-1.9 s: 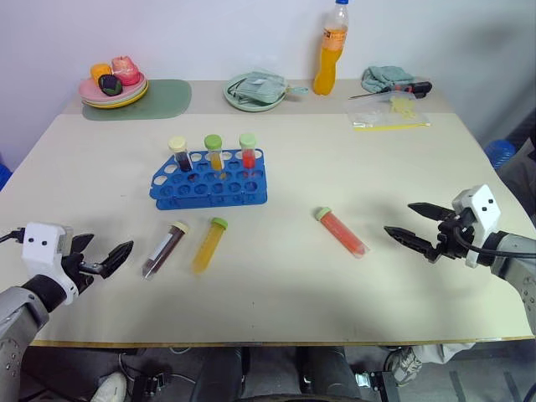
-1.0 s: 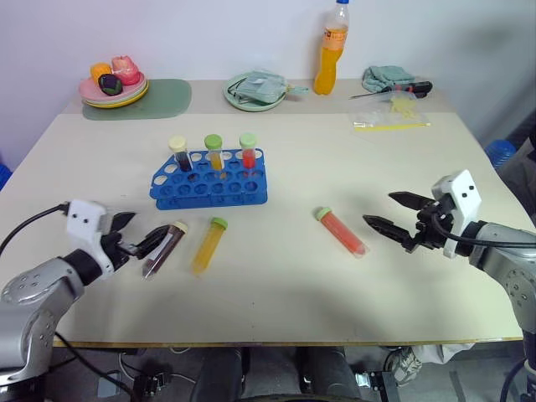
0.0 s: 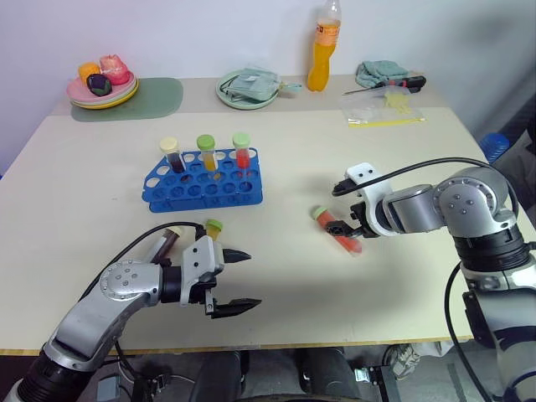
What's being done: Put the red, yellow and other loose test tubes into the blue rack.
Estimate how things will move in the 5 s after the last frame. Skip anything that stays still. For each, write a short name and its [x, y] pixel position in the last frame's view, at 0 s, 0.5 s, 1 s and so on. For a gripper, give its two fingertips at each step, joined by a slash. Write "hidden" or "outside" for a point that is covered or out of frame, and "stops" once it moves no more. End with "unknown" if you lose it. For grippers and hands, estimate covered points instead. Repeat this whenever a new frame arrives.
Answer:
red test tube with light green cap: [338, 230] [341, 226] [299, 201] [257, 176] [232, 161] [233, 161] [235, 162] [235, 164] [239, 170] [243, 176] [244, 177]
left gripper: [252, 257]/[262, 301] [252, 256]/[264, 298] [221, 239]/[241, 271] [191, 222]/[217, 244] [173, 211]/[204, 228] [174, 210]/[205, 227] [175, 208]/[205, 226] [176, 208]/[206, 225] [178, 203]/[208, 221] [182, 191]/[213, 210] [185, 210]/[220, 226]
right gripper: [352, 214]/[325, 228] [351, 219]/[336, 230] [308, 196]/[292, 205] [265, 172]/[249, 179] [240, 159]/[223, 164] [241, 159]/[223, 164] [242, 160]/[225, 165] [243, 162]/[226, 167] [257, 164]/[238, 176] [291, 163]/[268, 190] [299, 186]/[283, 222]

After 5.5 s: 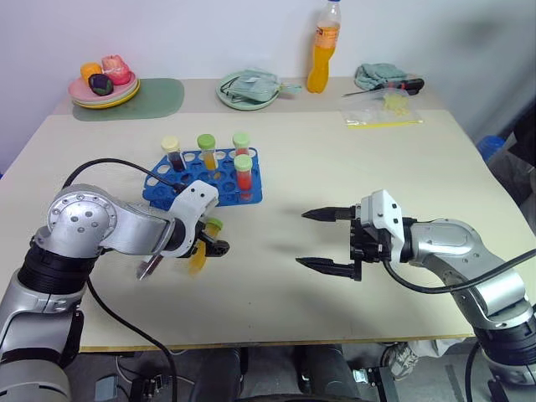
red test tube with light green cap: [244, 177] [248, 176] [252, 176] [254, 176] [255, 176] [255, 176] [255, 176] [250, 176] [249, 176] [247, 176] [244, 176]
yellow test tube with green cap: [204, 246] [208, 245] [169, 155] [192, 151] [219, 163] [219, 164] [221, 170] [215, 176] [214, 178] [211, 178] [209, 179]
dark brown test tube with cream cap: [159, 252] [163, 249] [166, 247] [169, 245] [170, 245] [170, 245] [170, 245] [167, 247] [167, 248] [164, 249] [162, 251]
left gripper: [186, 238]/[228, 249] [197, 241]/[219, 246] [158, 150]/[179, 152] [182, 144]/[201, 146] [210, 155]/[227, 158] [209, 157]/[227, 159] [212, 162]/[230, 164] [169, 143]/[208, 153] [144, 167]/[184, 187] [146, 202]/[179, 218] [153, 238]/[177, 246]
right gripper: [301, 215]/[295, 260] [298, 220]/[292, 265] [291, 212]/[280, 254] [290, 208]/[274, 245] [290, 206]/[271, 241] [289, 208]/[271, 243] [289, 209]/[271, 244] [297, 205]/[279, 241] [300, 200]/[285, 238] [295, 204]/[282, 243] [290, 209]/[277, 250]

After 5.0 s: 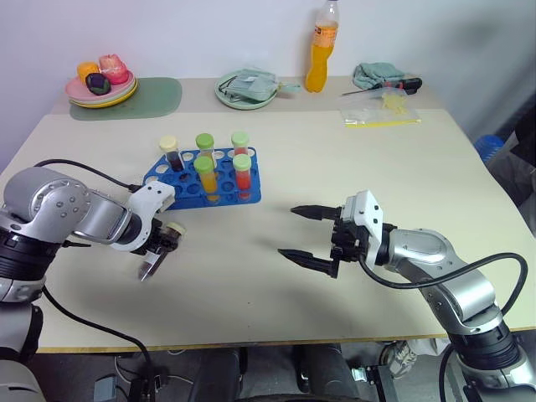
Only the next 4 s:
dark brown test tube with cream cap: [162, 251] [134, 183] [155, 166] [174, 167] [175, 169] [175, 169] [173, 169] [176, 177] [179, 179]
left gripper: [153, 238]/[177, 246] [125, 167]/[147, 173] [144, 151]/[166, 154] [164, 154]/[184, 153] [165, 156]/[185, 155] [165, 157]/[185, 155] [162, 157]/[182, 154] [156, 165]/[191, 168] [113, 198]/[149, 211]
right gripper: [290, 209]/[277, 250] [286, 210]/[275, 251] [280, 209]/[267, 250] [276, 208]/[262, 249] [276, 208]/[263, 249] [277, 209]/[263, 250] [277, 210]/[263, 250] [279, 211]/[265, 251] [377, 196]/[354, 225]

